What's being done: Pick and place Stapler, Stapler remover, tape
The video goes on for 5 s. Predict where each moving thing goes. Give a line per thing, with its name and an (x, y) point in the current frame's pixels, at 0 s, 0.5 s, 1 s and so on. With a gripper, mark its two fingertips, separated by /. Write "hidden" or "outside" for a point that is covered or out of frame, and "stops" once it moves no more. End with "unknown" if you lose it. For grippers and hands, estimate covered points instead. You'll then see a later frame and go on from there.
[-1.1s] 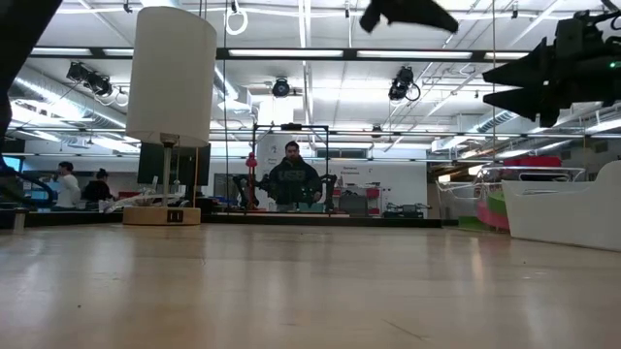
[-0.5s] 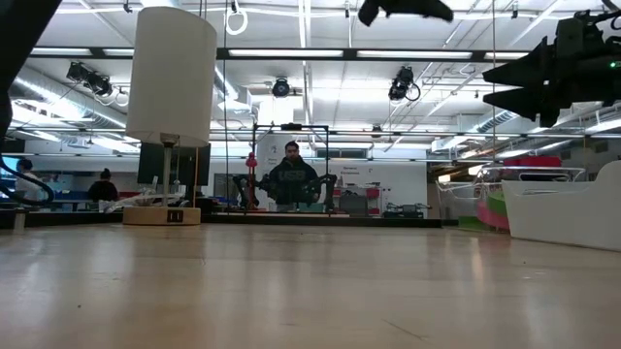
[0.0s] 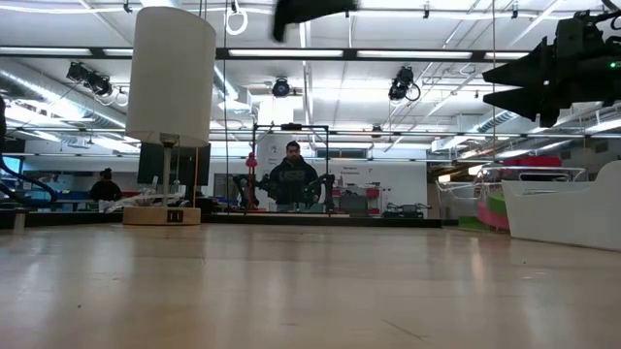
robot's left gripper: outside (243, 25)/outside (192, 51)/(182, 13) (174, 79)/(165, 45) (173, 73)/(168, 41) stops
robot's right gripper: (481, 78)/(482, 97) (481, 78)/(482, 97) (481, 78)/(482, 97) (481, 74)/(482, 94) (483, 80)/(479, 99) (488, 89)/(475, 106) (494, 85)/(476, 105) stops

